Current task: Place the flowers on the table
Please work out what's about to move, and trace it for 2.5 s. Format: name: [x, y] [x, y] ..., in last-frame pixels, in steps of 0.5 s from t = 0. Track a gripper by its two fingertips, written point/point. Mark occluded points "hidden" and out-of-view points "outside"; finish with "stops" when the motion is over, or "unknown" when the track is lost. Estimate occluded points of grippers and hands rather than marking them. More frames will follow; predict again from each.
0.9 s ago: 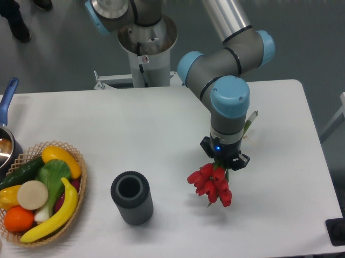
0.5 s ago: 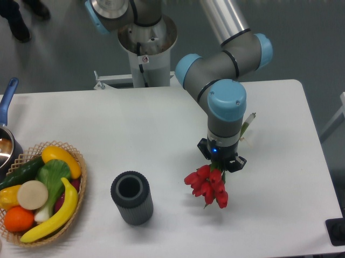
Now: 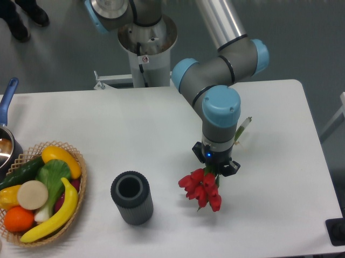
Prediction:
bunch of red tulips: [211, 176] [202, 181] [196, 185] stops
gripper: [216, 174]/[210, 171] [206, 180]/[199, 176] [209, 188]/[191, 176] [212, 190]/[188, 174] [214, 184]/[189, 168] [233, 168]/[206, 154]

